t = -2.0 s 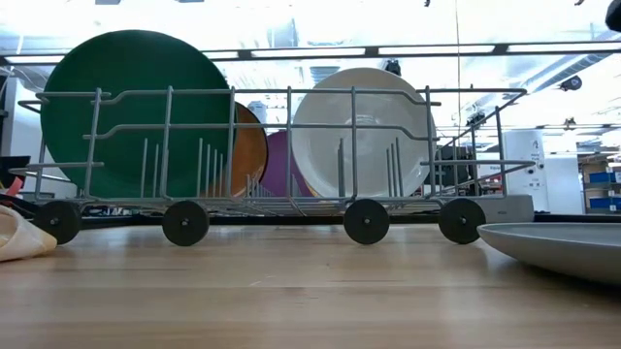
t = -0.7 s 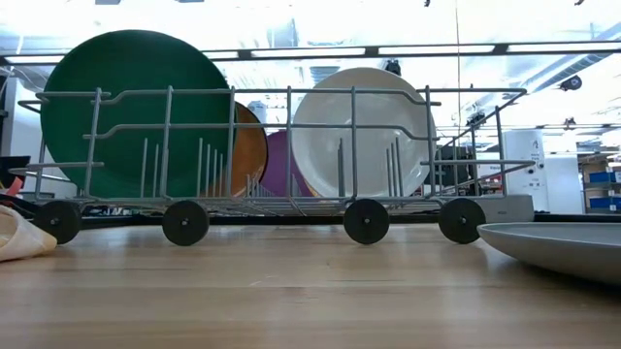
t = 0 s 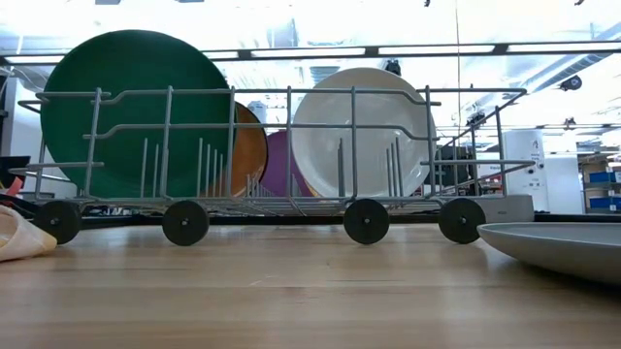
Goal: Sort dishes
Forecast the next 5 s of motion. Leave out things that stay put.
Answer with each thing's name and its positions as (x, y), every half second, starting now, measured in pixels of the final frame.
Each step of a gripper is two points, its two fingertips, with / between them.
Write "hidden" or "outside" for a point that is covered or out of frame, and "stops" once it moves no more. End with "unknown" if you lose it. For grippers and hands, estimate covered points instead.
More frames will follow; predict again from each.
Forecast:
large gray plate: (597, 248) (597, 248) (570, 214) (550, 120) (487, 33) hidden hidden hidden (224, 12) (225, 37) (226, 65)

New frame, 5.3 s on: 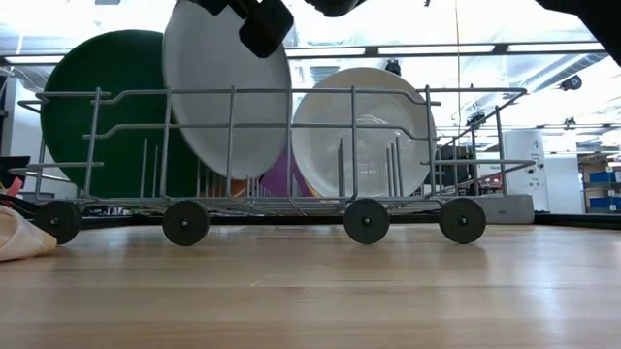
large gray plate: (227, 83) (226, 97) (226, 98) (226, 95) (247, 106) (263, 115) stops
robot's right gripper: outside (178, 31)/(178, 31) (170, 34)/(170, 34) (157, 25)/(164, 30) (143, 12)/(169, 32) outside/(167, 8) outside outside outside (355, 30)/(354, 29) (340, 60)/(335, 56)

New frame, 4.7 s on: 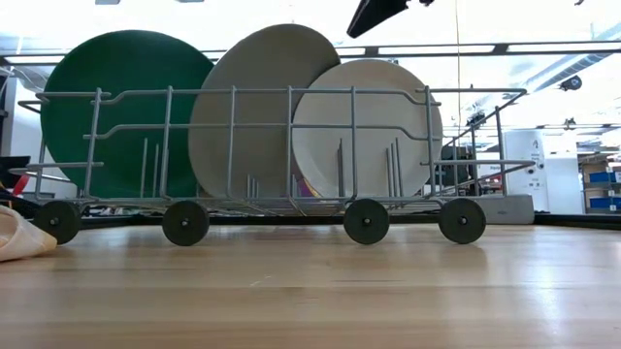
large gray plate: (265, 115) (261, 113) (261, 113) (262, 111) (246, 95) (233, 84) (229, 91) (225, 95) (219, 98) (216, 99) (227, 100)
robot's right gripper: (352, 40)/(349, 39) (340, 61)/(335, 55) (332, 67)/(328, 61) (321, 60)/(320, 58) (310, 45)/(310, 44) (299, 29)/(299, 29) (299, 31)/(299, 31) (291, 51)/(291, 50) (293, 51)/(290, 49) (314, 39)/(308, 36) outside

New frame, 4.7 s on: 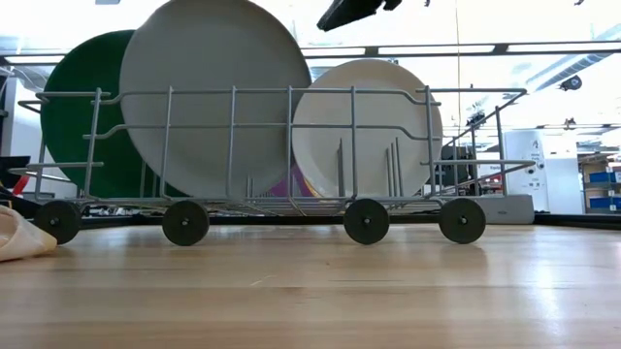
large gray plate: (216, 99) (233, 101) (251, 106) stops
robot's left gripper: outside outside outside outside outside outside outside (135, 17)/(135, 17) (123, 45)/(123, 45) (130, 46)/(130, 46) (132, 55)/(132, 55)
robot's right gripper: (327, 25)/(323, 24) outside outside outside outside outside (462, 36)/(462, 36) (464, 45)/(463, 45) (462, 44)/(461, 44) (481, 22)/(481, 22) (504, 29)/(503, 29)

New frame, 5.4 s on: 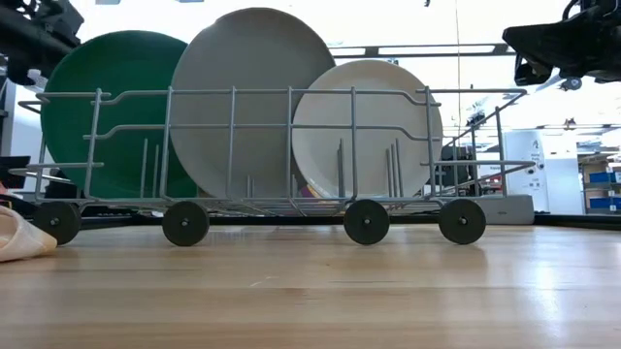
robot's left gripper: (108, 77)/(108, 77) (123, 80)/(123, 80) (130, 104)/(130, 104) stops
robot's right gripper: (504, 36)/(504, 36) (503, 40)/(503, 40) (503, 40)/(503, 40) (503, 45)/(503, 45) (501, 47)/(501, 47) (501, 47)/(501, 47) (499, 68)/(499, 68) (517, 64)/(517, 64) stops

